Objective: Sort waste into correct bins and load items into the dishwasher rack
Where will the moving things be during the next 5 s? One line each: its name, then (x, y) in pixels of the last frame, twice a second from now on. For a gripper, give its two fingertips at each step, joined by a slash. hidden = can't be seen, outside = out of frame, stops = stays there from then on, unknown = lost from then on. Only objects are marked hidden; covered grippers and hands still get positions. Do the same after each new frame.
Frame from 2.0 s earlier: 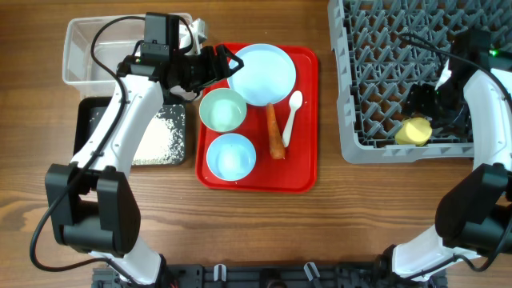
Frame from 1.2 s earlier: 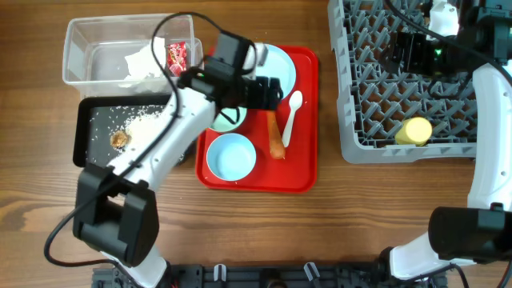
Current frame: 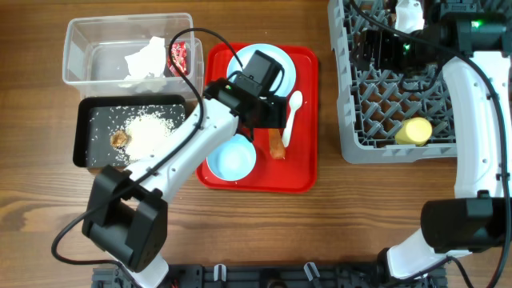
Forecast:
orange carrot: (274, 132) (274, 132) (274, 132) (272, 135) (273, 135) (275, 137) (271, 140) (273, 133) (226, 125) (178, 119) (155, 122)
robot's left gripper: (251, 115)/(282, 116) (256, 125)/(285, 127) (258, 128)/(283, 133) (262, 131)/(275, 134) (267, 118)/(276, 120) (267, 132)/(282, 137) (270, 142)/(277, 144) (273, 133)/(278, 134) (222, 116)/(227, 117) (173, 118)/(179, 118) (132, 129)/(138, 127)

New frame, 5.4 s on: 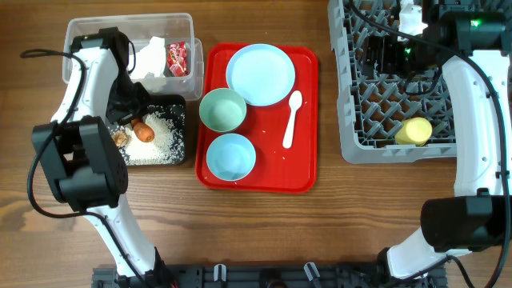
orange carrot: (136, 124) (141, 134) stops
robot's left gripper: (136, 127)/(141, 124) (136, 138)/(149, 131) (131, 138)/(148, 129) (158, 103)/(180, 98) (225, 95)/(249, 102) (223, 102)/(247, 108) (222, 98)/(245, 99) (217, 92)/(243, 89) (166, 64)/(195, 53) (147, 67)/(187, 49) (146, 67)/(187, 49)
robot's right gripper: (358, 64)/(400, 68) (358, 65)/(400, 69) (358, 65)/(400, 69) (358, 65)/(400, 69) (358, 62)/(400, 66) (358, 62)/(400, 66) (356, 55)/(395, 59) (291, 47)/(323, 50) (281, 63)/(301, 66) (285, 71)/(298, 71) (293, 72)/(293, 72)

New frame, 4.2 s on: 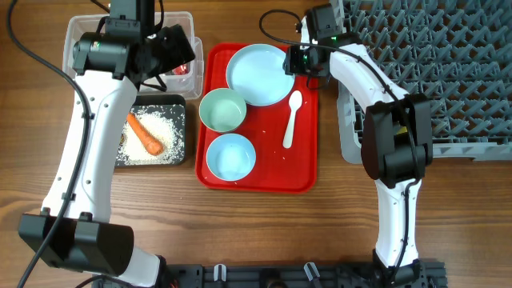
light blue plate: (261, 74) (264, 74) (272, 71) (315, 19) (433, 14) (461, 20) (458, 25) (453, 34) (451, 40) stops
robot's right gripper: (284, 66)/(299, 67) (291, 72)/(292, 72) (304, 67)/(304, 67) (349, 1)/(350, 1) outside outside (501, 0)/(502, 0) (465, 10)/(496, 4) outside (245, 87)/(271, 87) (242, 111)/(256, 115)

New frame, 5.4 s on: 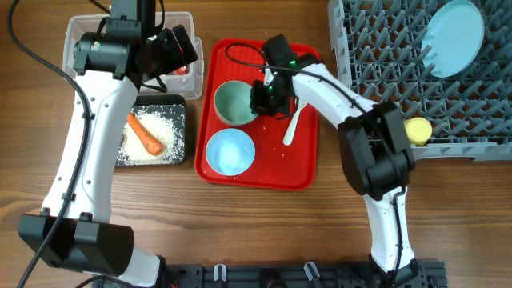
green bowl: (236, 103) hidden hidden (418, 20) (411, 25) (409, 29) (412, 23) stops
robot's right gripper: (255, 111)/(255, 111) (372, 11)/(372, 11) outside (427, 2)/(429, 0) (421, 10)/(423, 8) (415, 16)/(421, 11) (387, 22)/(406, 1) (377, 11)/(415, 0) (392, 18)/(425, 42) (418, 22)/(432, 45) (409, 29)/(422, 45)

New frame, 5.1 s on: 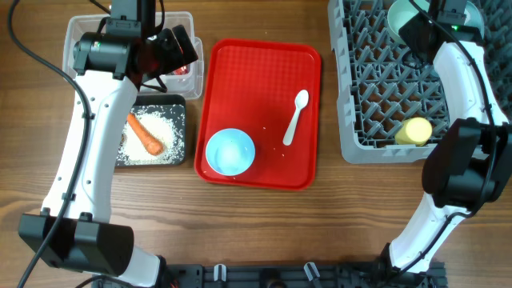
green bowl: (411, 21) (405, 25) (407, 18) hidden (419, 14) (405, 20) (391, 27) (380, 36) stops
robot's right gripper: (411, 31)/(421, 42) (415, 43)/(416, 43) (427, 31)/(428, 31) outside (429, 11)/(430, 11) (419, 16)/(420, 16) (384, 29)/(405, 24) (355, 38)/(380, 29) (291, 58)/(319, 50) (238, 135)/(252, 135) (240, 143)/(246, 143)

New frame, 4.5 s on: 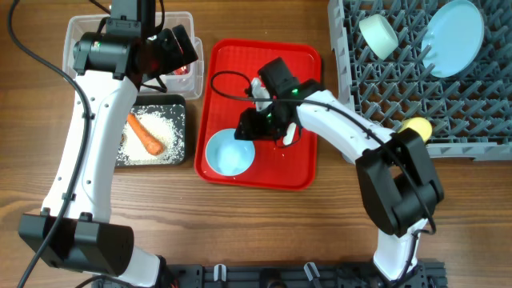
light blue bowl: (230, 152) (225, 147) (233, 128) (352, 83) (435, 56) (423, 71) (419, 71) (403, 81) (390, 89) hidden (386, 91)
robot's right gripper: (236, 137)/(250, 137) (240, 143)/(246, 144) (254, 131)/(255, 131) (371, 50)/(372, 50) (452, 66)/(452, 66) (437, 73)/(437, 73) (426, 67)/(427, 66) (388, 77)/(411, 62) (373, 62)/(406, 46) (257, 89)/(290, 86) (273, 106)/(305, 115)

